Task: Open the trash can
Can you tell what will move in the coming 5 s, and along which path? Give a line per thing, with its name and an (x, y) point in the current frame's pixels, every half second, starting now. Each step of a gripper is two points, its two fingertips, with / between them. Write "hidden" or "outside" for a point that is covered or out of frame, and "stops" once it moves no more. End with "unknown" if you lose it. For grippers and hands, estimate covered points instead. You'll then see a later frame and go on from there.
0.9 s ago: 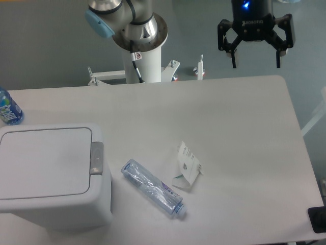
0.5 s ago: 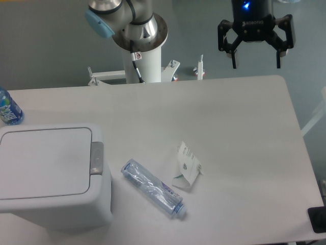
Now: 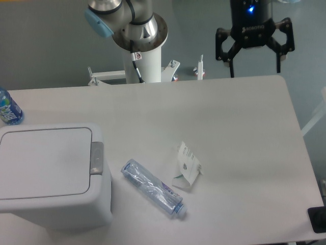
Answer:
white trash can lid: (44, 163) (44, 163) (44, 163) (44, 163) (44, 163) (44, 163) (44, 163) (44, 163) (44, 163) (8, 160) (3, 159)
gripper: (276, 71)/(234, 76) (235, 99)/(194, 104) (184, 129)/(145, 127) (160, 146)/(121, 142) (151, 154)/(112, 150) (145, 159)/(106, 155) (142, 162)/(103, 157) (142, 164)/(104, 159) (142, 165)/(104, 160) (141, 165)/(103, 160) (156, 161)/(114, 159)

